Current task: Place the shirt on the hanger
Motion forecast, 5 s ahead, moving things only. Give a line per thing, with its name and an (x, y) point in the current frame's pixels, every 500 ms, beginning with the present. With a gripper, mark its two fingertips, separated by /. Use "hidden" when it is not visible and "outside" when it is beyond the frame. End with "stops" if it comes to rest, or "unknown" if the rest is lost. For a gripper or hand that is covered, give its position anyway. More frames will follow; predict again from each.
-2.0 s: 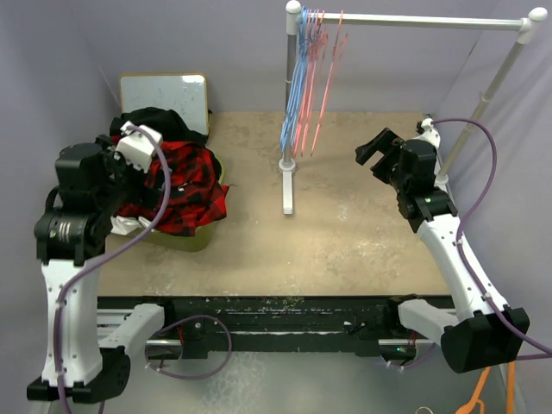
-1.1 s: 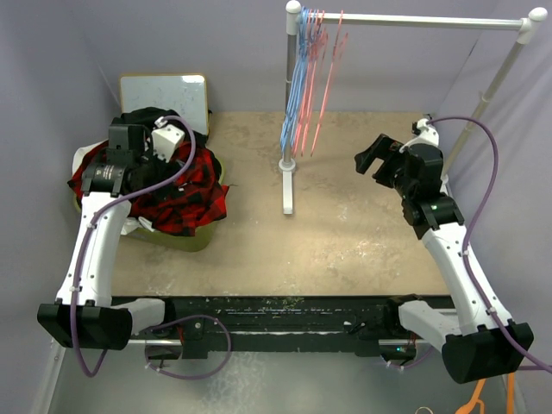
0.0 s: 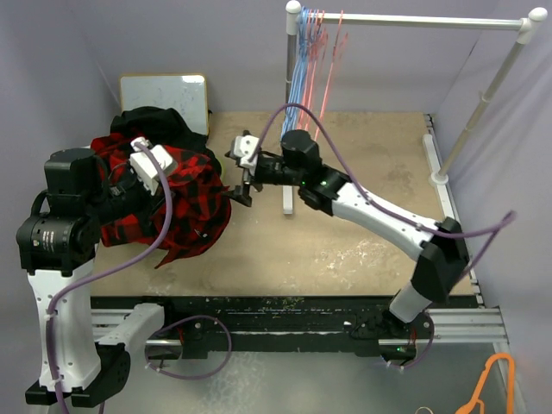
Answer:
red and black plaid shirt: (168, 197) (166, 195) (174, 201) (192, 190) (188, 190) (188, 202) (203, 225) (220, 250) (231, 265) (237, 272) (237, 270)
robot's left gripper: (173, 191)/(174, 192) (168, 185)/(168, 185) (159, 123)/(159, 123) (183, 115)/(183, 115) (185, 120)/(185, 120) (181, 136)/(181, 136) (178, 173)/(193, 207) (263, 199)/(259, 226) (275, 235)/(266, 258) (288, 268)/(277, 287) (279, 282)/(279, 282)
robot's right gripper: (218, 194)/(223, 158) (197, 179)/(197, 178) (264, 115)/(286, 75) (236, 227)/(245, 185) (189, 213)/(201, 174) (187, 212)/(187, 211) (242, 296)/(242, 295) (272, 341)/(272, 340) (283, 368)/(283, 368) (289, 364)/(289, 363) (291, 361)/(291, 360)

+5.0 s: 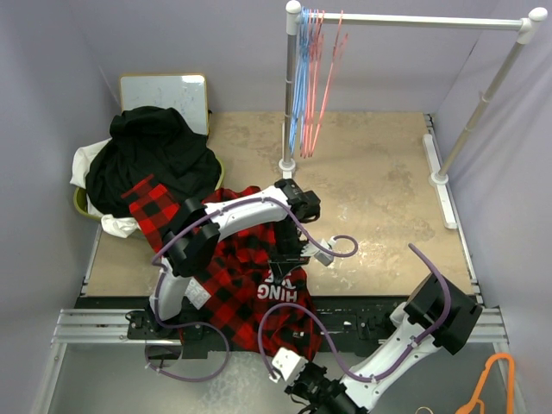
red and black plaid shirt: (237, 270) (231, 263) (236, 248) (245, 211) (234, 203) (241, 213) (241, 221) (241, 227) (240, 230) (242, 235) (246, 240)
robot's left gripper: (279, 283)/(279, 284) (277, 248)/(277, 248) (235, 177)/(235, 177) (248, 131)/(248, 131) (229, 127)/(229, 127) (233, 162)/(233, 162) (225, 194)/(225, 194) (231, 226)/(231, 226) (235, 233)/(240, 254) (247, 188)/(257, 213) (275, 207)/(281, 225)
robot's right gripper: (290, 361)/(291, 361) (304, 341)/(304, 340) (316, 264)/(317, 263) (342, 227)/(342, 226) (308, 202)/(309, 202) (293, 232)/(320, 229) (298, 212)/(326, 219) (304, 230)/(326, 250) (302, 242)/(309, 248) (315, 247)/(315, 247) (311, 251)/(312, 251)

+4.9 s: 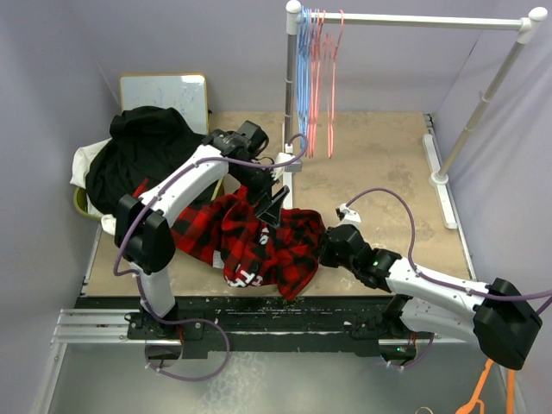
red and black plaid shirt: (246, 240) (246, 242) (244, 242) (248, 222) (294, 171) (300, 206) (280, 235) (273, 235) (273, 235) (271, 233) (259, 210)
robot's left gripper: (272, 208)/(279, 226) (278, 208)/(287, 224) (274, 224)/(274, 224) (258, 191)/(258, 191) (253, 77)/(253, 77) (238, 148)/(238, 148) (198, 167)/(198, 167) (197, 166)/(197, 166) (197, 166)/(197, 166) (198, 166)/(198, 166) (174, 137)/(174, 137)
robot's right gripper: (313, 252)/(313, 252) (309, 249)/(309, 249) (310, 249)/(310, 249) (318, 214)/(319, 214) (367, 82)/(367, 82) (302, 178)/(303, 178) (284, 219)/(310, 214) (235, 271)/(263, 263) (240, 261)/(266, 264) (253, 250)/(261, 251) (230, 168)/(231, 168)

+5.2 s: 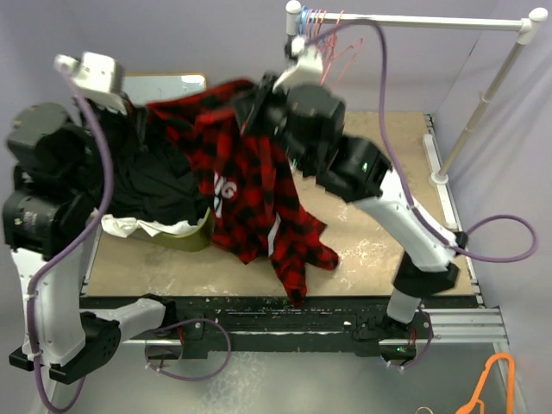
red and black plaid shirt: (248, 183) (224, 217) (231, 233) (233, 233) (233, 233) (233, 233) (233, 233) stops
pink wire hanger: (328, 83) (327, 82) (328, 83) (331, 83) (331, 82) (335, 75) (364, 88) (342, 183) (310, 218) (308, 221) (298, 217)
robot's left gripper: (144, 105)/(144, 105) (186, 139)/(186, 139) (212, 192)/(212, 192) (212, 194)/(212, 194) (209, 194)/(209, 194) (209, 192)/(209, 192) (206, 184)/(206, 184) (208, 163)/(208, 163) (222, 164)/(222, 164) (215, 166)/(215, 166) (223, 170)/(223, 170)
robot's right gripper: (232, 99)/(233, 99) (262, 181)/(262, 181) (278, 221)/(305, 218) (299, 134)/(330, 142) (317, 130)/(339, 136) (331, 124)/(331, 124) (362, 145)/(363, 145) (367, 241)/(367, 241) (349, 270)/(349, 270) (359, 269)/(359, 269) (345, 259)/(345, 259)

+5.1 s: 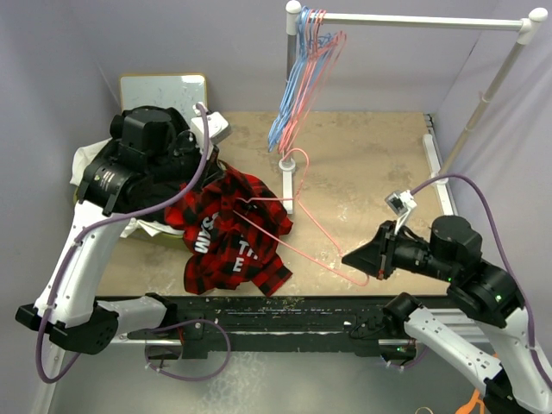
red and black plaid shirt: (231, 229) (231, 230) (226, 231) (222, 231) (219, 229) (217, 229) (217, 229) (217, 229) (214, 228) stops
pink wire hanger: (297, 216) (264, 199) (216, 202) (213, 201) (213, 203) (214, 205) (214, 205) (214, 204) (211, 198) (212, 181) (212, 178)
robot's left gripper: (225, 172)/(225, 172) (220, 183)/(220, 183) (215, 189)/(215, 189) (187, 206)/(204, 238) (188, 165)/(204, 199) (186, 156)/(194, 180) (194, 167)/(199, 187) (204, 189)/(205, 197) (199, 185)/(199, 186) (195, 177)/(195, 178) (194, 174)/(194, 174)
robot's right gripper: (342, 256)/(342, 256) (314, 231)/(314, 231) (262, 226)/(262, 226) (259, 213)/(259, 213) (258, 218)/(258, 218) (262, 222)/(262, 222) (259, 221)/(259, 221) (257, 221)/(258, 221) (258, 224)/(274, 210) (268, 236)/(285, 223) (256, 227)/(266, 219)

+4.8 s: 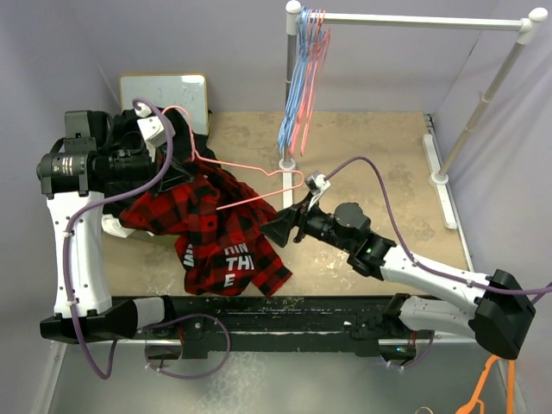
red and black plaid shirt: (215, 225) (214, 224) (216, 224) (219, 225) (224, 226) (228, 210) (225, 197) (225, 212) (232, 232) (242, 241) (239, 240)
pink wire hanger: (212, 179) (211, 177) (205, 180) (199, 186) (203, 187) (195, 165) (188, 157) (200, 179) (215, 202) (217, 214) (221, 211)
robot's left gripper: (194, 174)/(194, 175) (193, 173)/(193, 174) (179, 173)/(180, 174) (179, 182)/(179, 183) (183, 179)/(183, 180) (194, 167)/(195, 167) (171, 128)/(171, 129) (192, 169)/(193, 170) (199, 193)/(199, 194) (202, 203)/(202, 204) (209, 191)/(209, 192)
robot's right gripper: (259, 228)/(274, 215) (258, 226)/(258, 226) (288, 200)/(288, 200) (297, 190)/(298, 190) (268, 194)/(268, 194) (219, 182)/(219, 182) (206, 157)/(206, 157) (219, 226)/(237, 203) (265, 210)/(285, 177) (257, 230)/(266, 198) (256, 224)/(256, 223)

